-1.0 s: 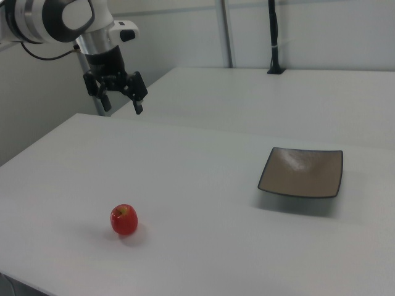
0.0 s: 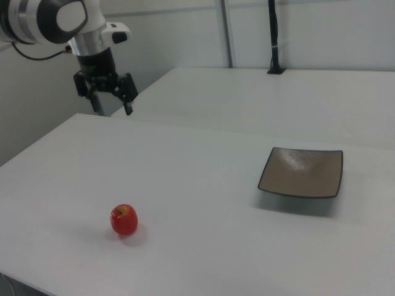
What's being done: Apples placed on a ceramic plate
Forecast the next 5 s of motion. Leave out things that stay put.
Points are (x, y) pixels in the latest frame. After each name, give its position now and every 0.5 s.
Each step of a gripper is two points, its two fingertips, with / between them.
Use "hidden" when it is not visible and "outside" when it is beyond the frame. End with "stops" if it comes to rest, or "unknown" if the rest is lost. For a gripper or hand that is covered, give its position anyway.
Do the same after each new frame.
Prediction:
red apple: (124, 220) (124, 220) (124, 220) (125, 220) (126, 220) (127, 219) (128, 213) (131, 202) (146, 172) (160, 142) (202, 133)
gripper: (130, 114)/(100, 111) (107, 147)/(76, 146) (120, 182)/(87, 184) (132, 204)/(101, 208) (142, 215)/(112, 220) (144, 221)/(115, 228) (142, 224)/(119, 228) (144, 205)/(121, 209) (151, 156)/(127, 158) (167, 138)/(142, 137) (218, 140)/(195, 137)

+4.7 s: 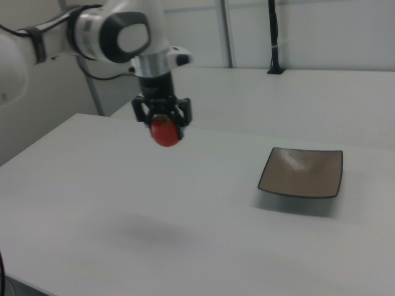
red apple: (165, 129) (226, 135) (269, 145) (288, 162) (293, 169) (295, 169) stops
gripper: (183, 139)/(159, 137) (249, 139)/(227, 136) (288, 153)/(266, 151) (303, 168)/(282, 166) (308, 174)/(284, 171) (310, 167)/(283, 165) (287, 131)/(260, 128) (219, 107)/(193, 98) (149, 107)/(126, 96) (135, 116)/(111, 109) (151, 113)/(124, 109)

